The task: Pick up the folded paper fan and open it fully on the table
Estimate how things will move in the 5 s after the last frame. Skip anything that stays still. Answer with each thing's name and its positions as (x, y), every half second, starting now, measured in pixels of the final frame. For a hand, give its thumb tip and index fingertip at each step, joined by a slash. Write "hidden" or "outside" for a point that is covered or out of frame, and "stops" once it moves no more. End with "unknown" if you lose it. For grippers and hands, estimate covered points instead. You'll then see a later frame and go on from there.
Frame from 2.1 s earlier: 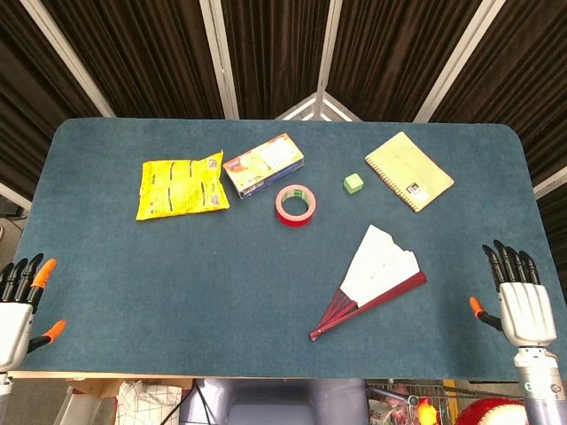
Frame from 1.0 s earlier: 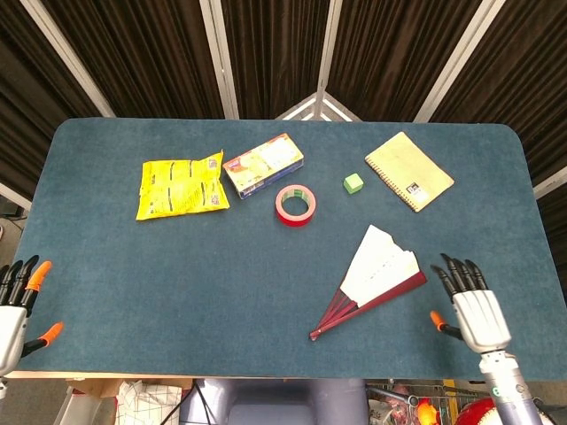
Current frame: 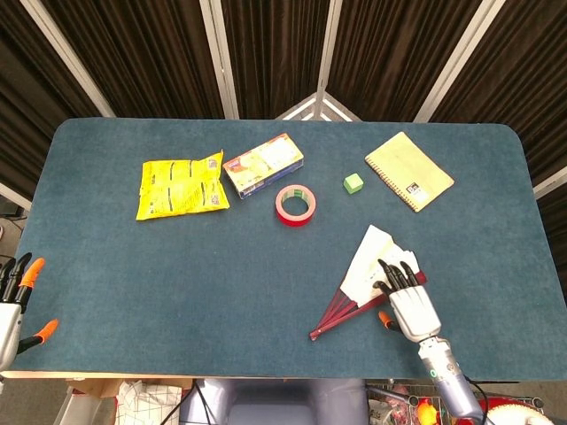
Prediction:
white paper folding fan with red ribs: (373, 277) (373, 277) (373, 277) (372, 277) (372, 276) (371, 276) (372, 275) (375, 271) (382, 267) (385, 263) (366, 252)
left robot hand: (57, 321)/(43, 259) (58, 321)/(44, 259) (59, 321)/(46, 259) (59, 322)/(47, 260) (60, 322)/(48, 261) (60, 323)/(49, 261) (61, 324)/(49, 263) (62, 324)/(51, 263) (65, 325)/(56, 263) (80, 325)/(78, 264) (120, 320)/(124, 260)
right robot hand: (380, 313)/(374, 285) (376, 310)/(371, 287) (374, 307)/(370, 288) (371, 306)/(369, 290) (371, 305)/(372, 293) (370, 304)/(372, 294) (370, 303)/(371, 293) (372, 298)/(373, 288) (374, 290)/(376, 281) (373, 277)/(375, 268) (355, 256)/(357, 247)

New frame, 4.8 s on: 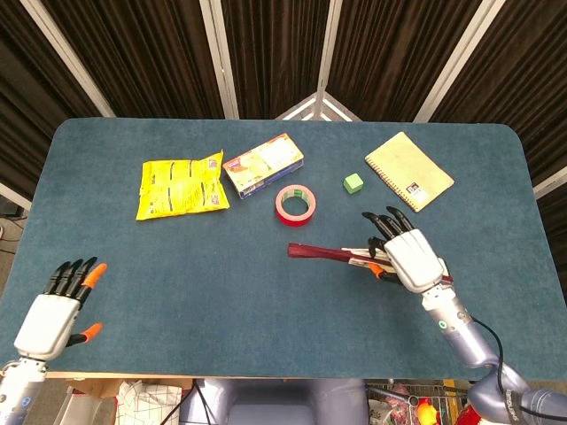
white paper folding fan with red ribs: (381, 259) (344, 241) (288, 259) (258, 284) (250, 299) (248, 305) (237, 306) (239, 301) (243, 298) stops
left robot hand: (100, 325)/(105, 265) (151, 313)/(152, 254) (179, 313)/(178, 251) (201, 315)/(202, 256) (225, 318)/(226, 262) (239, 321)/(235, 271) (240, 324)/(233, 282) (230, 314)/(235, 277) (223, 310)/(228, 276) (230, 313)/(236, 281) (225, 307)/(230, 282)
right robot hand: (369, 264)/(372, 256) (334, 243)/(335, 235) (278, 263)/(278, 253) (249, 295)/(249, 284) (240, 310)/(240, 299) (237, 316)/(237, 305) (226, 318)/(227, 307) (229, 312)/(229, 301) (232, 308)/(234, 297) (232, 313)/(233, 302) (237, 311)/(237, 300)

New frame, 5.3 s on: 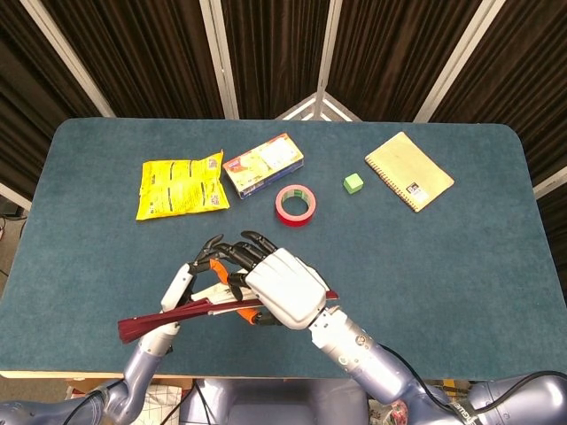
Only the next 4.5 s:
white paper folding fan with red ribs: (245, 297) (240, 272) (250, 242) (258, 236) (259, 221) (263, 221) (275, 232) (294, 242) stops
left robot hand: (221, 303)/(227, 282) (192, 294)/(197, 274) (154, 269)/(155, 257) (148, 258)/(145, 250) (150, 252)/(152, 243) (158, 245)/(162, 234) (161, 241)/(169, 222) (153, 244)/(167, 208) (127, 265)/(136, 222) (93, 297)/(93, 243)
right robot hand: (239, 310)/(239, 299) (269, 282)/(270, 269) (321, 239)/(324, 228) (339, 234)/(342, 226) (343, 239)/(345, 229) (345, 251)/(346, 241) (351, 267)/(345, 240) (374, 264)/(356, 206) (397, 260)/(387, 202) (395, 282)/(394, 220)

